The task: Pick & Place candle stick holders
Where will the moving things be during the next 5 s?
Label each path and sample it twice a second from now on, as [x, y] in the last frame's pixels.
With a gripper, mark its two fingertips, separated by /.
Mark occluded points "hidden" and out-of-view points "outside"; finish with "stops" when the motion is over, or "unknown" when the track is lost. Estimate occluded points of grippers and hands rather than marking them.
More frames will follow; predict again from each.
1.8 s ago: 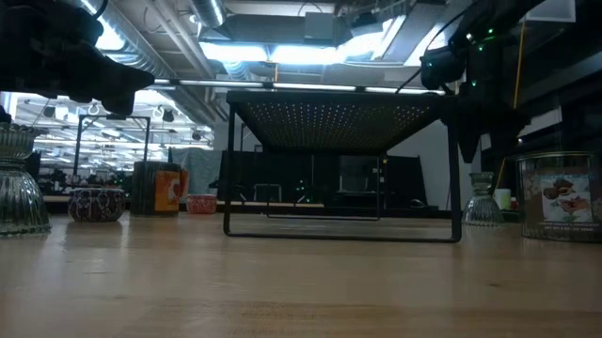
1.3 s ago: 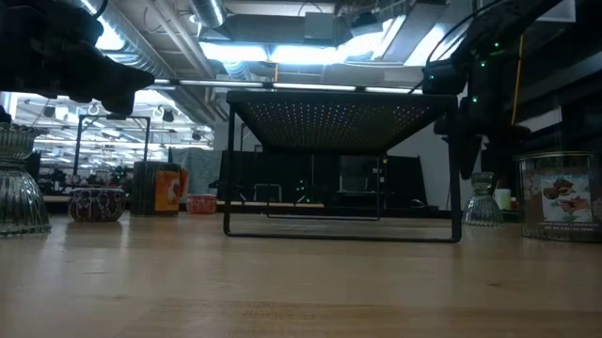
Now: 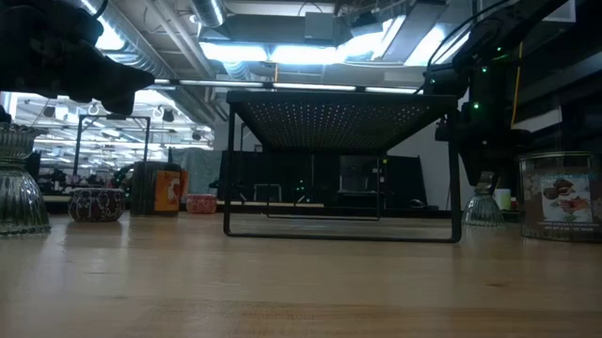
ribbed glass candlestick holder: [483, 200] [483, 200] [483, 192] [479, 176] [467, 145] [455, 115] [455, 98] [461, 84] [455, 77] [406, 56] [373, 52]
robot's right gripper: [475, 181]/[493, 181] [476, 181]/[492, 181] [477, 181]/[492, 181] [472, 158]/[486, 158] [461, 128]/[475, 130] [454, 93]/[466, 98] [451, 68]/[460, 77] [460, 46]/[463, 59] [456, 34]/[456, 50] [407, 7]/[405, 27] [370, 5]/[371, 25]

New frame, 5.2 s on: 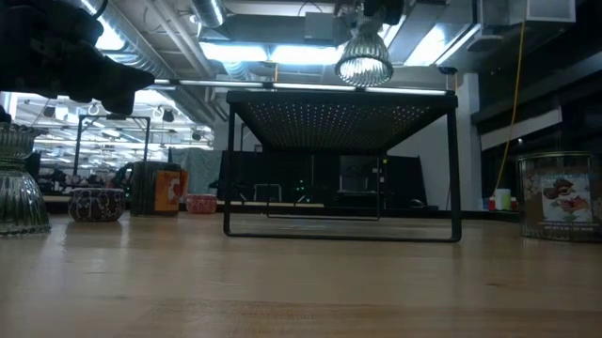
ribbed glass candlestick holder: [364, 54] [361, 41] [350, 60] [340, 68] stops
robot's right gripper: [368, 9]/[368, 29] outside/[362, 15] [352, 12]/[350, 31] [339, 37]/[337, 53] [339, 37]/[338, 53] [339, 38]/[337, 53] [337, 37]/[336, 53] [337, 32]/[336, 56] [356, 5]/[356, 30] [368, 2]/[373, 29] [413, 27]/[416, 48]

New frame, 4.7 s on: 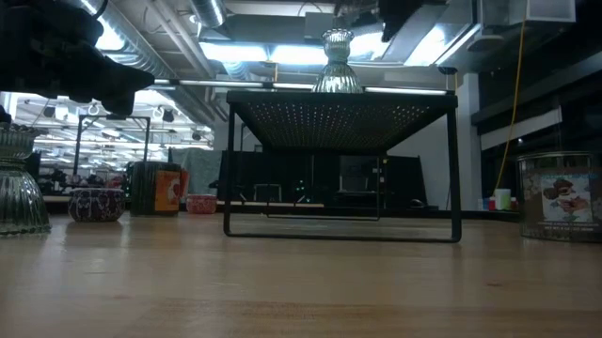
robot's right gripper: [385, 13]/[390, 37] [431, 34]/[431, 54] [477, 62]/[473, 80] [470, 65]/[468, 84] [483, 59]/[479, 82] [534, 67]/[521, 93] outside/[574, 71] outside outside outside outside

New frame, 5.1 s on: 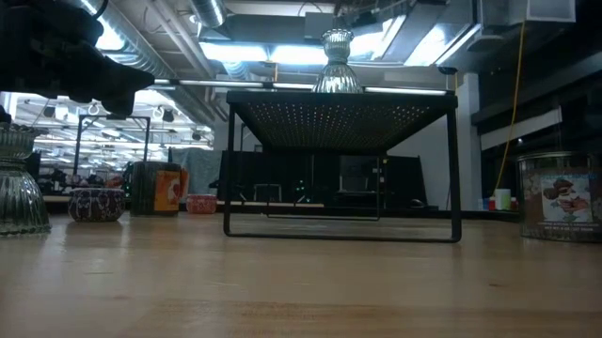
ribbed glass candlestick holder: hidden hidden hidden hidden hidden hidden hidden hidden [539, 38] [444, 62] [429, 64]
robot's right gripper: outside outside outside outside outside outside outside outside outside/[507, 8] [433, 29]/[430, 48] [413, 42]/[411, 58]

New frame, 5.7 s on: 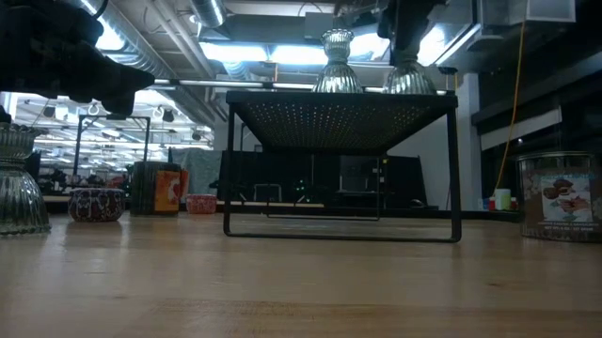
ribbed glass candlestick holder: [408, 68] [396, 64] stops
robot's right gripper: [398, 45]/[394, 61] [385, 39]/[382, 55] [386, 38]/[383, 55] [386, 36]/[383, 56] [388, 39]/[384, 60] [390, 3]/[382, 38] outside/[412, 20] [467, 27]/[456, 51] [533, 76]/[523, 95] [541, 81]/[523, 100] [572, 56]/[533, 86]

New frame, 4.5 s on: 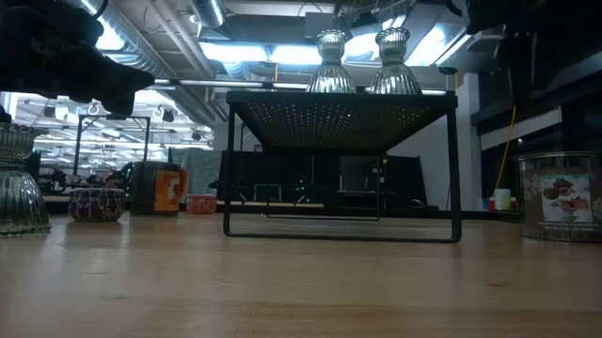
robot's right gripper: [541, 81]/[523, 100] [572, 56]/[533, 86] [574, 72]/[530, 97] [567, 86]/[526, 108] [559, 85]/[523, 108] [553, 84]/[520, 108] [549, 89]/[511, 110] [555, 110]/[519, 128] [550, 110]/[515, 127] [556, 113]/[515, 129] [569, 108]/[526, 125]

